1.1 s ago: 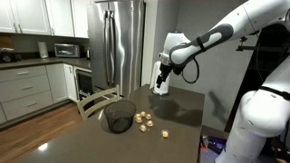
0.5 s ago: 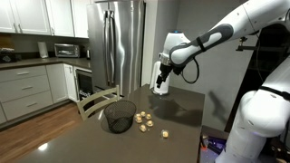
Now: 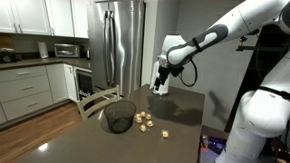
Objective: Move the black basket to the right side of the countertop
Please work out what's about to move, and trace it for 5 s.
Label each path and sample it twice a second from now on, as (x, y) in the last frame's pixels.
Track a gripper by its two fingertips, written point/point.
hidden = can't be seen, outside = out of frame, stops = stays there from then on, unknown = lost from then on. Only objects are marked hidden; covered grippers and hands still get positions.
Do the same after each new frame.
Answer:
black mesh basket: (120, 116) (120, 116) (120, 116) (120, 116) (120, 116) (120, 116) (120, 116) (121, 116) (123, 116) (123, 116) (126, 112)
gripper: (162, 85)/(157, 90) (156, 96)/(151, 101) (156, 101)/(150, 105) (151, 94)/(144, 97) (139, 93)/(132, 94) (136, 99)/(130, 100) (135, 101)/(129, 104) (134, 106)/(130, 108) (132, 108)/(131, 109) (131, 106)/(130, 106) (132, 100)/(132, 100)

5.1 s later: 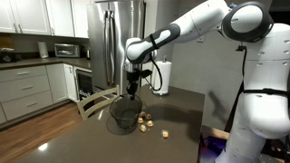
black mesh basket: (126, 111) (129, 107) (131, 104) (135, 100) (141, 98) (147, 95) (150, 95) (151, 97) (152, 100) (151, 102) (151, 102)
gripper: (133, 99)/(133, 100) (135, 96)/(135, 97) (139, 94)/(139, 94) (145, 94)/(144, 94) (152, 93)/(151, 93) (159, 91)/(158, 91) (162, 92)/(161, 92) (163, 95)/(163, 95) (164, 98)/(163, 97) (165, 97)/(159, 95) (167, 94)/(157, 92)

